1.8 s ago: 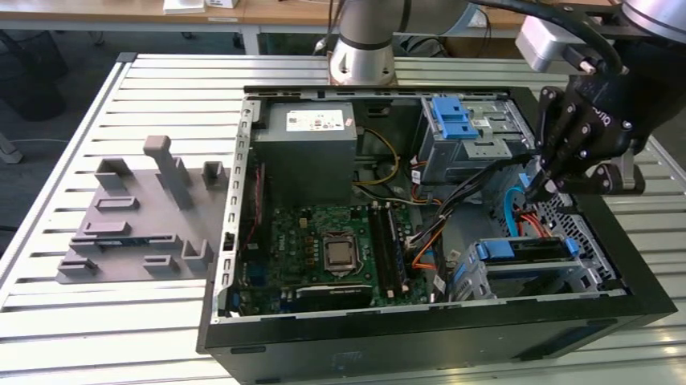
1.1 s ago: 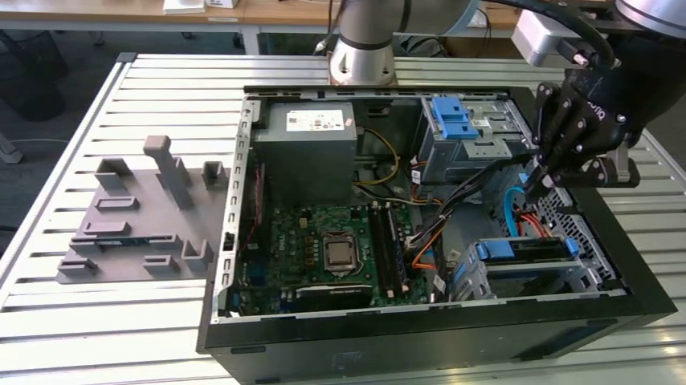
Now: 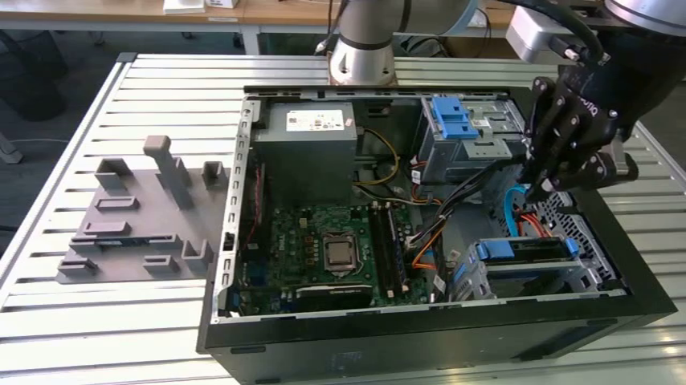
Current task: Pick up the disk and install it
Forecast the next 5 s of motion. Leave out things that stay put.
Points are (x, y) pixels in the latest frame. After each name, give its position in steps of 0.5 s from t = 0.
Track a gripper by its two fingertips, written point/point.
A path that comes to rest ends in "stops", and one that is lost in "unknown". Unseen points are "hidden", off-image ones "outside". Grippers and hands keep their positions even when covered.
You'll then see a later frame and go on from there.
gripper: (528, 184)/(534, 195) (525, 185)/(533, 200) (523, 189)/(530, 205) (522, 195)/(528, 206) (523, 197)/(527, 205) (523, 198)/(527, 206) (525, 201)/(529, 209) (524, 202)/(531, 215) (526, 207)/(530, 215) stops

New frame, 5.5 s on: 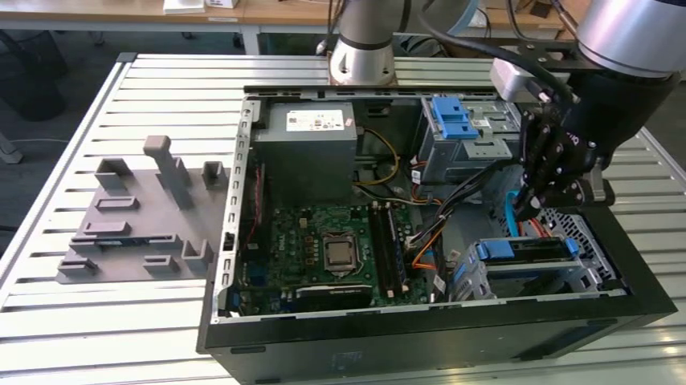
gripper: (523, 208)/(526, 212) (520, 201)/(522, 206) (521, 204)/(523, 209) (521, 209)/(523, 213) (524, 214)/(527, 218) (524, 214)/(526, 218) (524, 216)/(526, 221) (525, 221)/(527, 226) (527, 222)/(529, 227) (528, 226)/(530, 231) (528, 229)/(530, 234)

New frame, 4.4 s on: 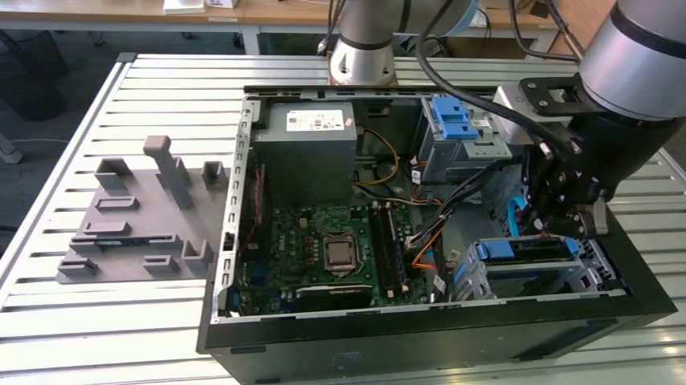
gripper: (527, 225)/(530, 230) (528, 229)/(530, 234) (528, 232)/(530, 237) (528, 235)/(531, 240) (528, 236)/(530, 240) stops

